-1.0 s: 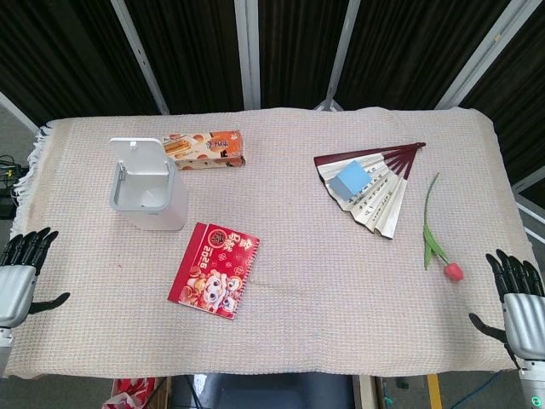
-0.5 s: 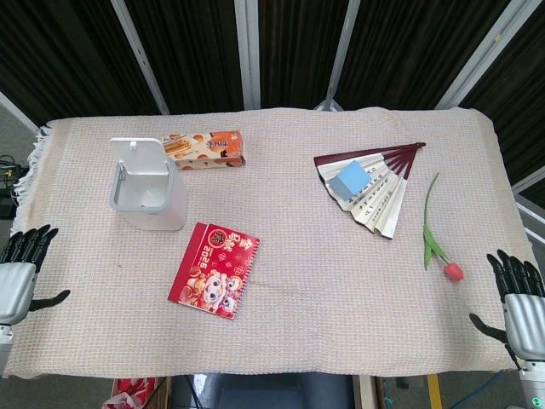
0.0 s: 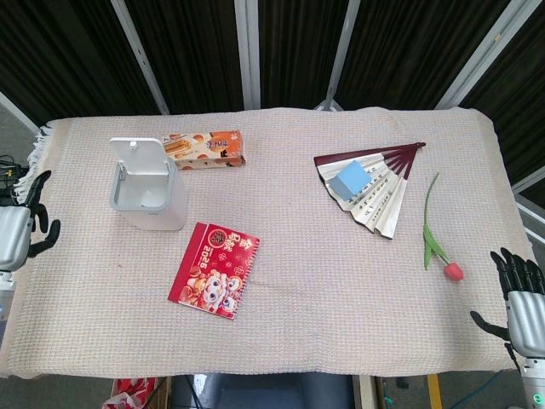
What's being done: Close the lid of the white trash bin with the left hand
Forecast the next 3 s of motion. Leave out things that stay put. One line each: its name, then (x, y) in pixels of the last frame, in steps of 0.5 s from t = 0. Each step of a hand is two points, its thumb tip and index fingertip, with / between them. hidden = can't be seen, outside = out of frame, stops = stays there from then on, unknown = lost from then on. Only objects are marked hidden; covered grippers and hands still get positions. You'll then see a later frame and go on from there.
white trash bin lid: (141, 156) (141, 156) (141, 156) (140, 159) (140, 172) (142, 181) (143, 183)
left hand: (57, 221)/(49, 172) (86, 164)/(89, 124) (118, 152)/(124, 123) (120, 154)/(130, 140) (114, 176)/(128, 169) (119, 193)/(133, 182) (123, 200)/(137, 185)

